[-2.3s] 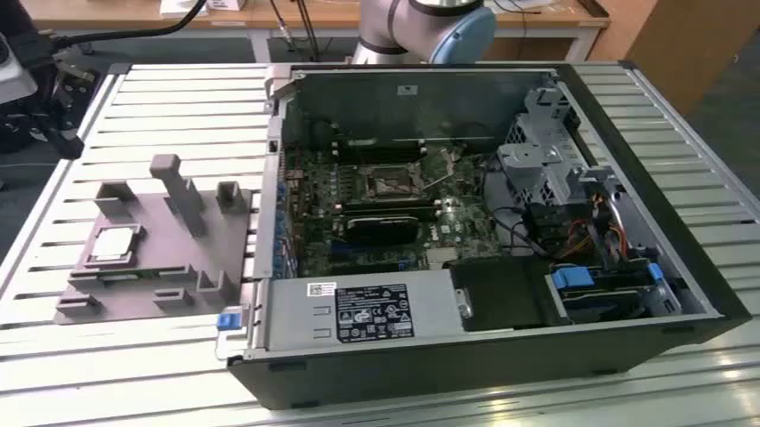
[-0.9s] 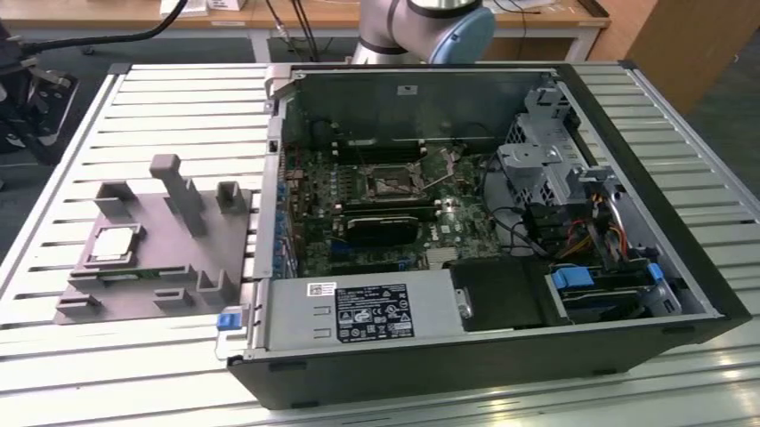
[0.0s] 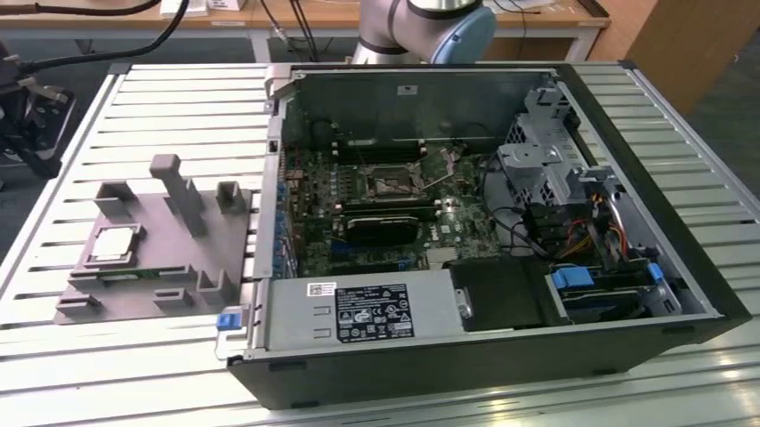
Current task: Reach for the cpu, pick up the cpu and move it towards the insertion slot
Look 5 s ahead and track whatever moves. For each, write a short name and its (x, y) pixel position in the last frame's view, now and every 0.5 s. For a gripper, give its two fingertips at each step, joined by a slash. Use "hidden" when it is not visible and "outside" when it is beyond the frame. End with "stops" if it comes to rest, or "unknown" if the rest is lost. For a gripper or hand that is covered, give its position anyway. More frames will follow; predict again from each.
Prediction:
gripper: (57, 177)/(57, 177) (63, 183)/(56, 183) (78, 187)/(48, 189) (90, 191)/(43, 194) (101, 196)/(36, 200) (105, 203)/(38, 206) (111, 207)/(39, 210) (116, 210)/(39, 214) (117, 214)/(42, 218) (121, 218)/(46, 222) (124, 223)/(50, 227)

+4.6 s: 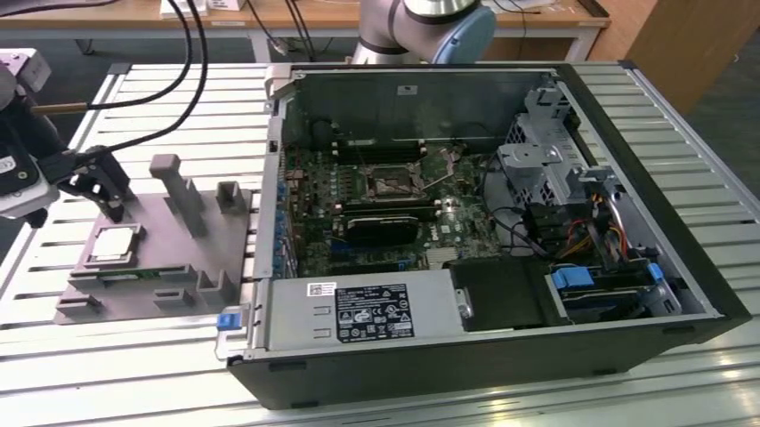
gripper: (121, 219)/(47, 223) (124, 223)/(51, 227) (127, 227)/(56, 231) (131, 230)/(61, 234) (134, 231)/(65, 234) (136, 234)/(69, 238) (139, 236)/(73, 239) (141, 237)/(75, 239) (142, 238)/(78, 239) (140, 240)/(83, 242) (139, 241)/(85, 243)

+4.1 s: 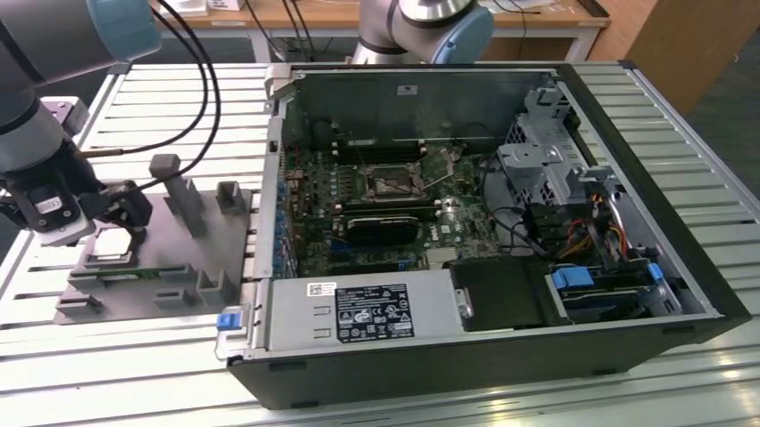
silver CPU chip: (113, 243) (113, 243) (113, 243) (113, 243) (113, 243) (113, 243) (113, 243) (113, 243) (107, 238) (98, 228) (90, 219)
gripper: (142, 238)/(78, 240) (140, 241)/(83, 242) (138, 241)/(88, 243) (137, 241)/(90, 243) (136, 242)/(92, 243) (136, 241)/(91, 243) (136, 241)/(92, 242) (132, 242)/(96, 243) (129, 237)/(92, 238) (122, 229)/(84, 230) (116, 221)/(77, 222)

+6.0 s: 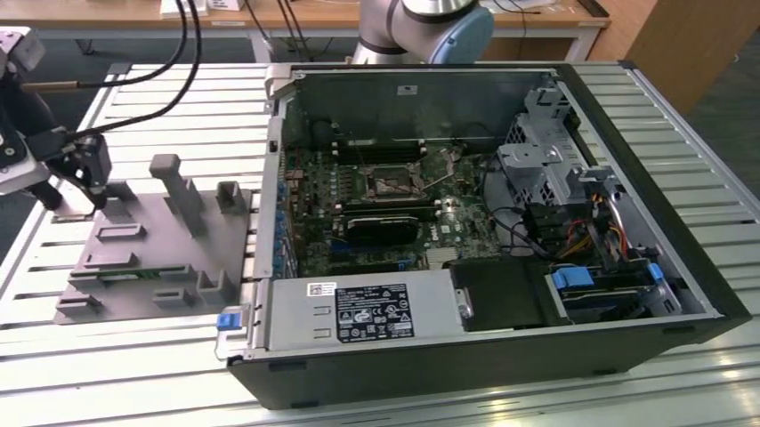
silver CPU chip: (74, 203) (62, 190) (50, 178) (36, 164) (22, 147) (10, 132) (12, 127) (25, 127) (42, 127) (59, 126) (83, 125)
gripper: (103, 204)/(61, 205) (94, 193)/(50, 193) (83, 180)/(38, 181) (73, 167)/(25, 168) (61, 153)/(11, 153) (49, 137)/outside (50, 132)/outside (67, 132)/(14, 132) (82, 132)/(29, 132) (99, 132)/(48, 132) (122, 132)/(71, 132)

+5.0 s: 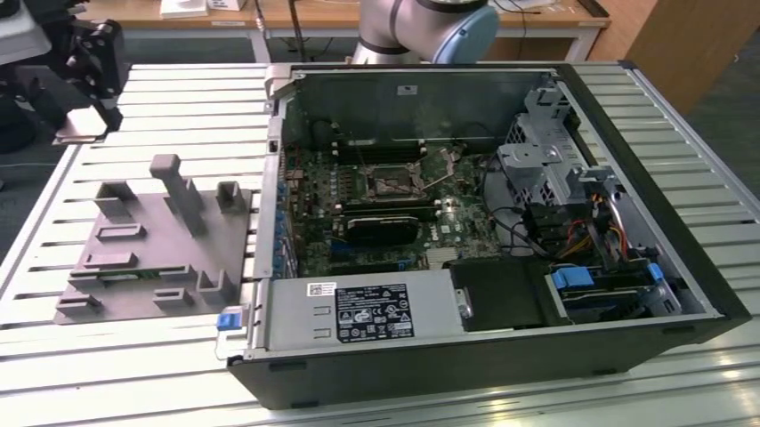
silver CPU chip: (83, 125) (107, 124) (131, 123) (157, 122) (180, 121) (204, 121) (228, 121) (251, 121) (267, 118) (282, 115) (297, 111)
gripper: (122, 132)/(71, 132) (147, 132)/(97, 132) (172, 132)/(123, 132) (196, 131)/(148, 131) (220, 131)/(173, 131) (244, 131)/(198, 131) (267, 131)/(221, 131) (290, 131)/(245, 131) (310, 130)/(266, 130) (318, 122)/(276, 122) (331, 118)/(289, 118)

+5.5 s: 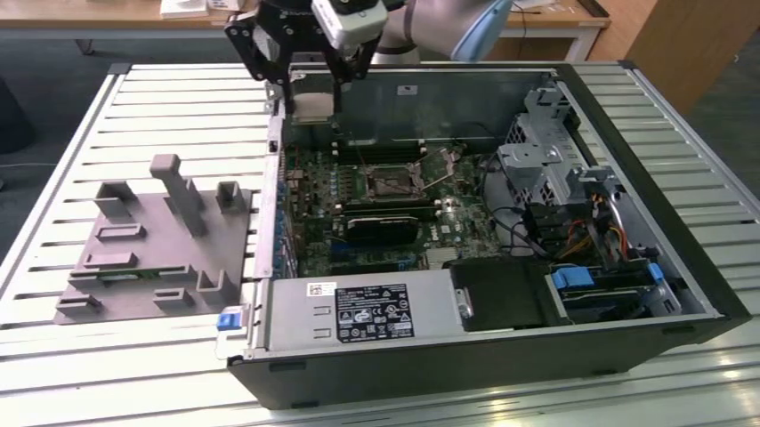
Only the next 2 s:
silver CPU chip: (312, 108) (329, 106) (344, 105) (356, 104) (367, 104)
gripper: (349, 117)/(308, 117) (366, 116)/(325, 116) (381, 115)/(340, 115) (392, 115)/(352, 115) (402, 114)/(362, 114)

